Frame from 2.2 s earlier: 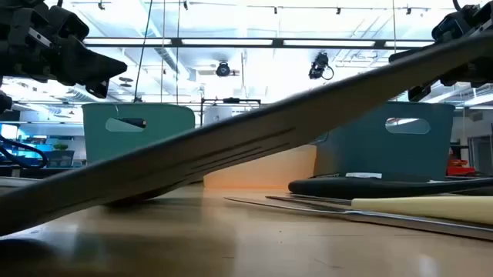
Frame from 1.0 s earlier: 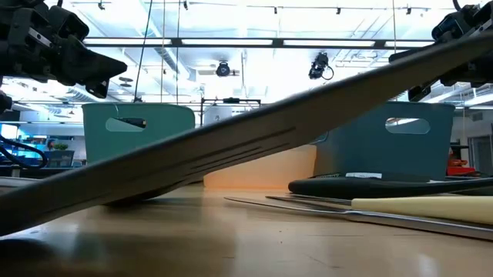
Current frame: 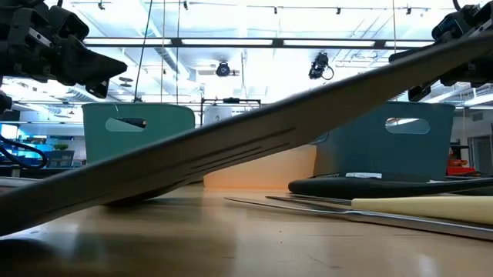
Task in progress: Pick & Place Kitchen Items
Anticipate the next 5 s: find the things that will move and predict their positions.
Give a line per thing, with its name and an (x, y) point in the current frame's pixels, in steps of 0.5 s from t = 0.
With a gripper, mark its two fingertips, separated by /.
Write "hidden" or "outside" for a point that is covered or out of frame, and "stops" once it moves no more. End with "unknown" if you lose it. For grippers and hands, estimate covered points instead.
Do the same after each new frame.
robot's left gripper: (125, 69)/(124, 68) (126, 55)/(125, 54) (126, 44)/(125, 42) (121, 23)/(121, 23) (86, 15)/(85, 14) (4, 72)/outside outside outside outside outside outside
robot's right gripper: (390, 60)/(389, 61) (390, 60)/(389, 60) (385, 64)/(384, 64) (386, 70)/(385, 71) (390, 69)/(389, 70) (390, 69)/(389, 70) (386, 71)/(385, 72) stops

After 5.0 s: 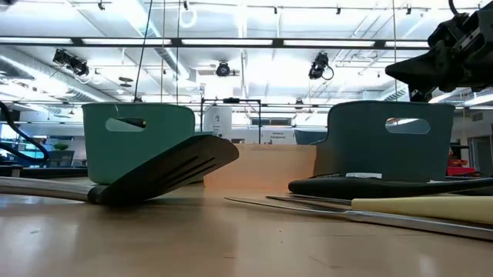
black spatula with metal handle: hidden hidden hidden hidden hidden hidden hidden hidden (155, 99) (150, 109) (146, 118)
robot's left gripper: outside (116, 18)/(103, 20) (92, 18)/(85, 14) (83, 13)/(75, 3) (95, 27)/(91, 22) outside (119, 8)/(117, 14) (130, 63)/(124, 67) (140, 82)/(131, 86) (147, 102)/(137, 105) (152, 118)/(142, 120)

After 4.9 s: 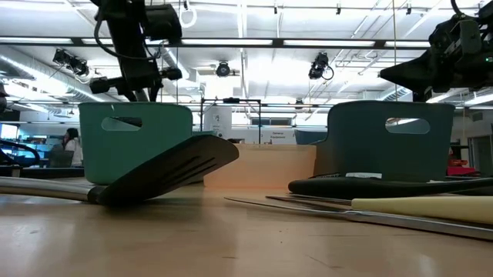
black spatula with metal handle: (146, 117) (143, 124) (139, 125) (139, 125) (139, 125) (142, 126) (149, 127) stops
green plastic basket: (136, 142) (140, 142) (140, 142) (140, 142) (140, 142) (143, 143) (149, 144) stops
robot's left gripper: (153, 114)/(143, 116) (151, 122)/(139, 124) (155, 101)/(141, 106) (172, 52)/(166, 46) (151, 87)/(140, 78) (145, 127)/(129, 122) (143, 152)/(137, 151) (145, 154)/(144, 154) (141, 156)/(140, 156) (155, 106)/(147, 100) (138, 3)/(138, 3)

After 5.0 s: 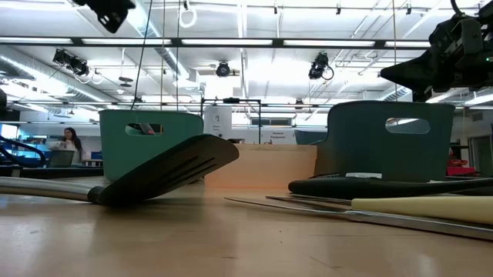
robot's left gripper: (136, 10)/(136, 9) (130, 23)/(130, 23) (130, 53)/(130, 52) (128, 72)/(128, 72) (128, 67)/(128, 66) (129, 64)/(129, 63) stops
robot's right gripper: (380, 74)/(380, 75) (382, 72)/(381, 73) (382, 73)/(381, 74) (381, 71)/(381, 71) (367, 19)/(365, 22) outside/(370, 4) (424, 48)/(424, 89) (438, 100)/(461, 145) (486, 183)/outside (488, 222)/outside outside

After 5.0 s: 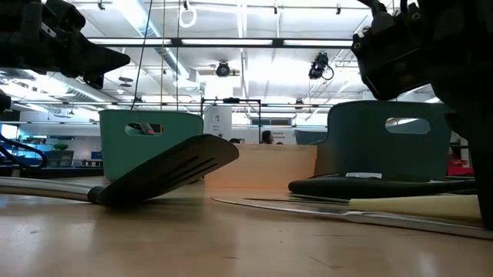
cream-handled knife: (402, 206) (385, 127) hidden hidden hidden (398, 12) (355, 6) (290, 69) (268, 127) (266, 142) (268, 158)
black slotted turner with steel handle: (135, 178) (125, 184) (135, 176) (132, 183) (133, 181) stops
robot's right gripper: outside (427, 120)/(430, 133) outside outside outside/(393, 7) (392, 8)/(390, 16) (343, 7)/(346, 12) (288, 75)/(292, 78) (275, 130)/(281, 132) (271, 143)/(277, 144) (270, 167)/(277, 168)

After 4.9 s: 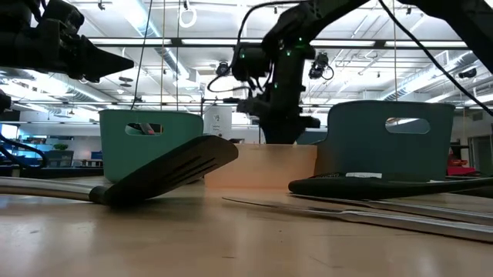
robot's right gripper: (273, 161)/(279, 162) (269, 178)/(276, 179) (252, 153)/(264, 158) (322, 82)/(319, 90) (354, 71)/(343, 80) (372, 117)/(361, 120) (383, 157)/(381, 157) (380, 158)/(380, 158) (384, 157)/(383, 158) (389, 144)/(383, 147) (369, 58)/(363, 79)

